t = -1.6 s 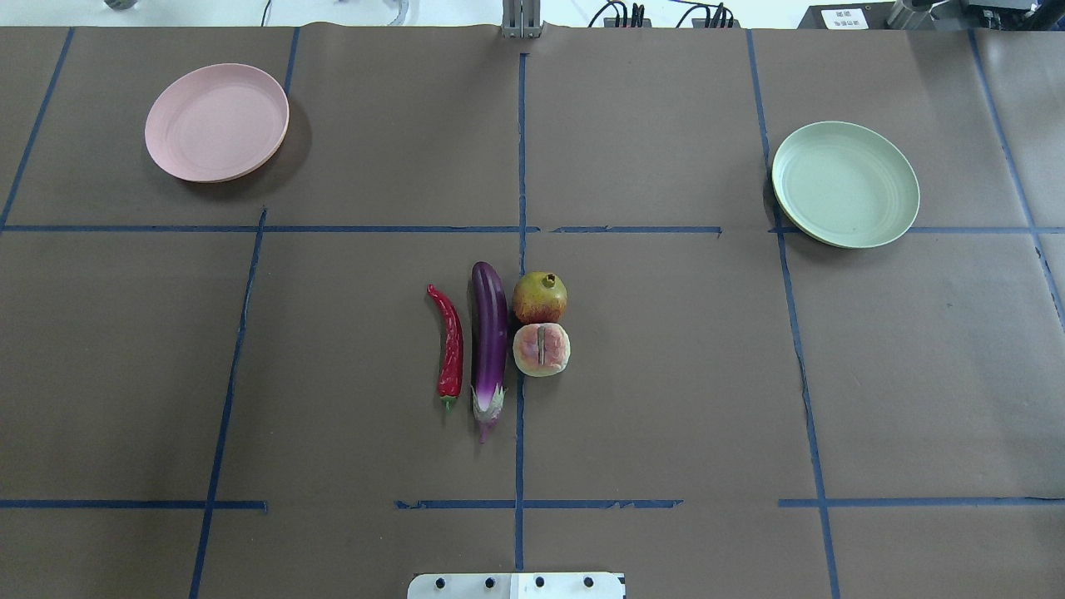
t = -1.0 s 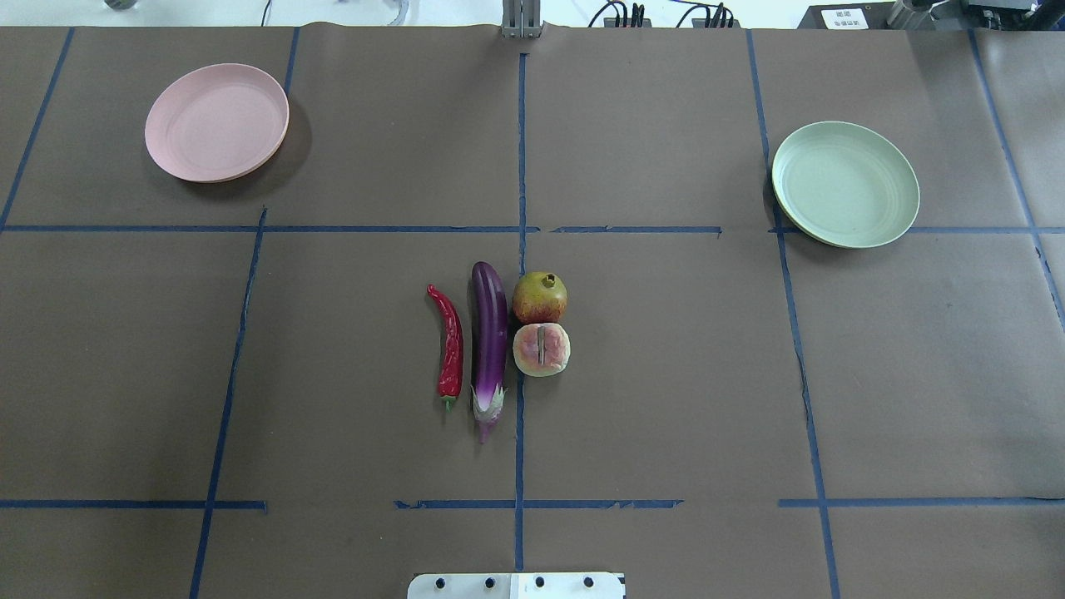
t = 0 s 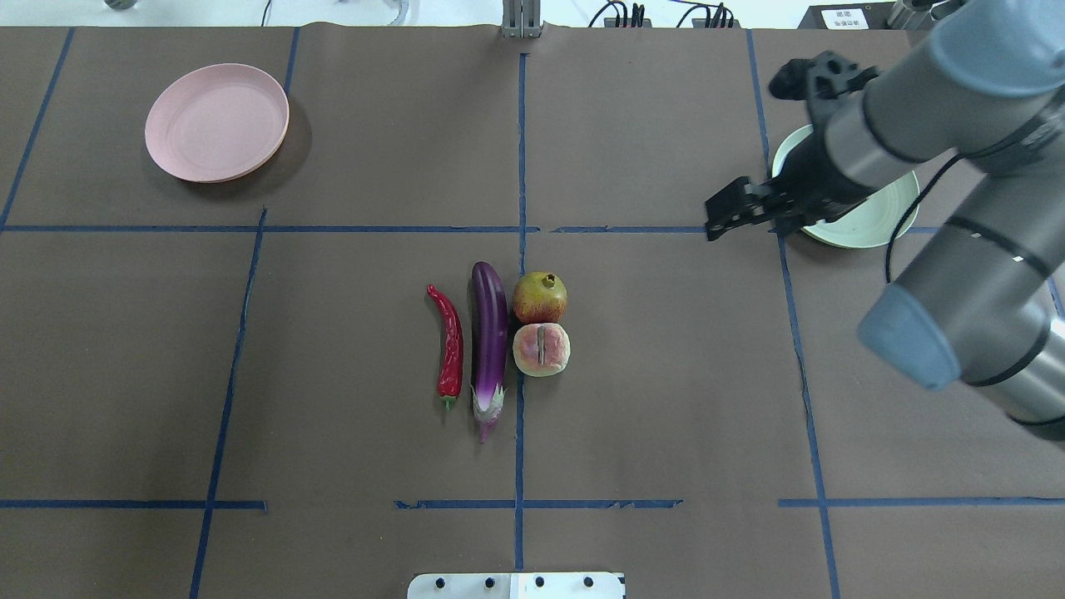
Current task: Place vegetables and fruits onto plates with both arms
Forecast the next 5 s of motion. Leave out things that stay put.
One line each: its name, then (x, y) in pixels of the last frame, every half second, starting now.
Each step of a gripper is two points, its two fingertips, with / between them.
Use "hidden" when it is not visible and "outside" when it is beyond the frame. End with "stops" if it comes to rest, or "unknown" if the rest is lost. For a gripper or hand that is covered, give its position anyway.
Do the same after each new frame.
pink peach: (541, 349) (541, 349) (541, 349) (548, 341) (562, 322) (577, 303) (685, 239) (821, 189) (876, 184) stops
robot's right gripper: (713, 234)/(778, 230) (554, 300)/(623, 301) (498, 325)/(563, 325) (509, 337)/(572, 334) (514, 345)/(574, 342) (523, 317)/(577, 316) (655, 229)/(711, 221) (815, 180)/(861, 165) (851, 189)/(900, 171) (798, 161)/(852, 143) (618, 196)/(680, 187)

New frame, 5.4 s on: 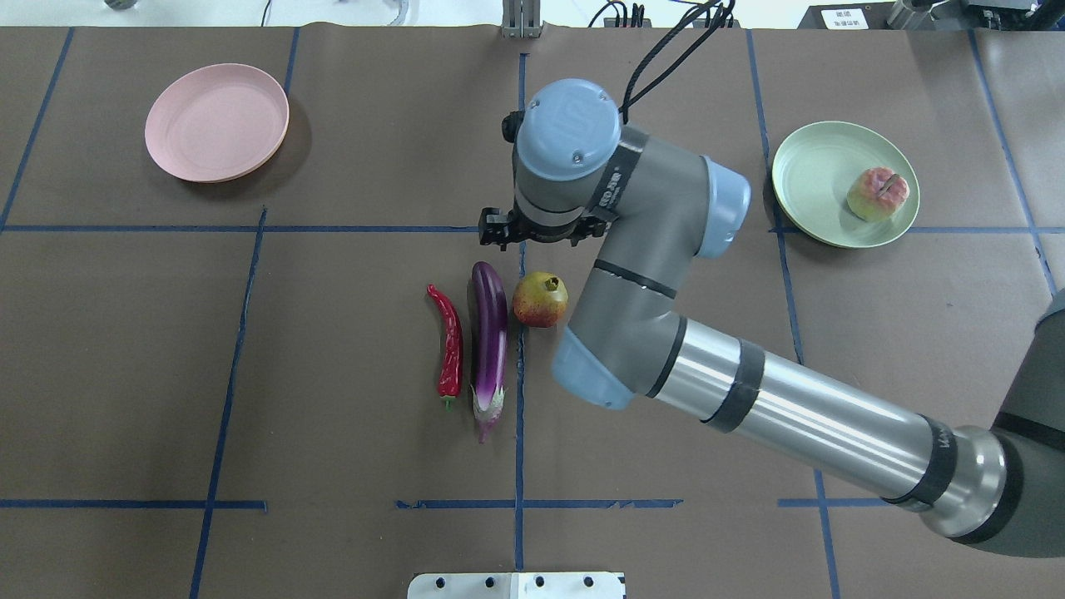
yellow-red pomegranate: (539, 299) (539, 299) (539, 299) (539, 299) (539, 298) (547, 276) (654, 236) (770, 194) (828, 174) (817, 180) (810, 183)
robot's right gripper: (510, 242)/(574, 237) (494, 273)/(556, 260) (512, 284)/(571, 266) (513, 301)/(571, 282) (514, 311)/(571, 292) (519, 287)/(571, 273) (628, 184)/(680, 169) (789, 165)/(835, 143) (812, 175)/(861, 152) (867, 116)/(925, 101) (1048, 134)/outside

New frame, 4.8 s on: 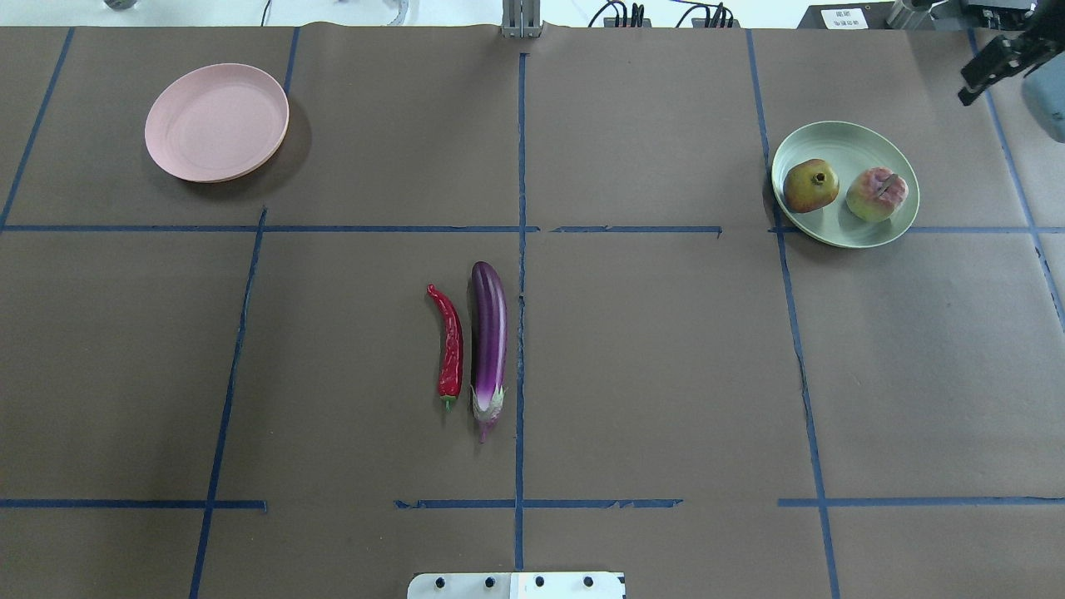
purple eggplant: (488, 348) (488, 348) (488, 348) (488, 348) (488, 348) (500, 350) (469, 303) (411, 228) (293, 145) (251, 121) (255, 119)
robot's left gripper: outside outside outside (190, 228)/(252, 234) (416, 303)/(480, 299) (484, 337)/(538, 334) (488, 340)/(524, 338) (438, 250)/(462, 247) (273, 128)/(297, 129) (231, 109)/(255, 111) (215, 94)/(274, 95)
robot's right gripper: (970, 103)/(1032, 87) outside outside outside outside outside outside outside outside stops

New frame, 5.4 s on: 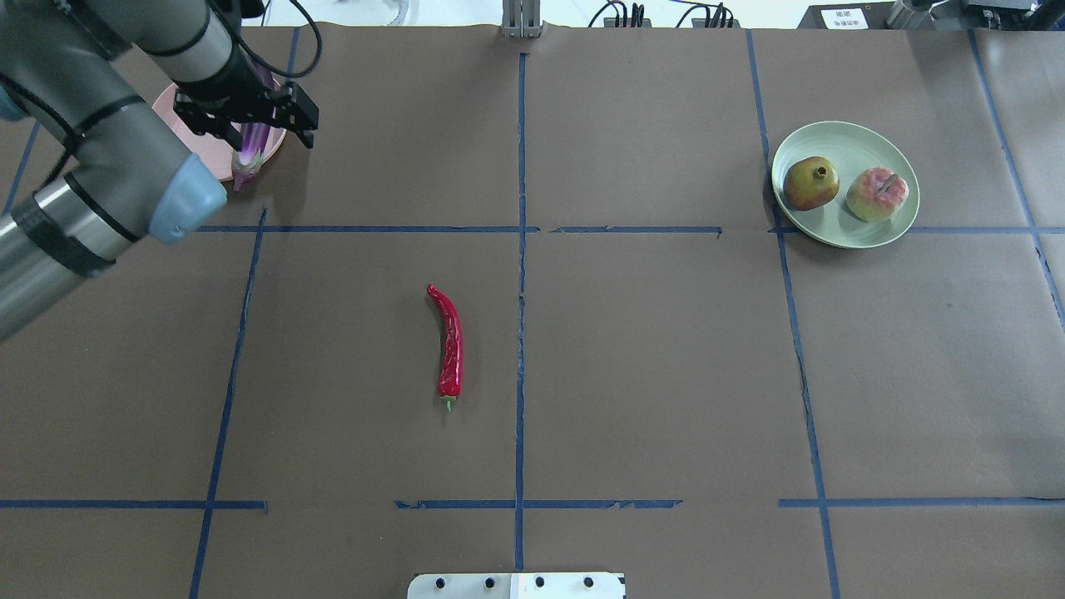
red chili pepper: (449, 346) (449, 346) (449, 346) (435, 332) (352, 250) (270, 169) (207, 109) (230, 119) stops
robot's left gripper: (247, 150)/(312, 147) (382, 303)/(444, 300) (422, 354)/(477, 353) (434, 363)/(469, 363) (433, 335)/(446, 335) (311, 189)/(326, 190) (199, 112)/(213, 115) (171, 87)/(223, 100) (32, 65)/(90, 86) outside outside

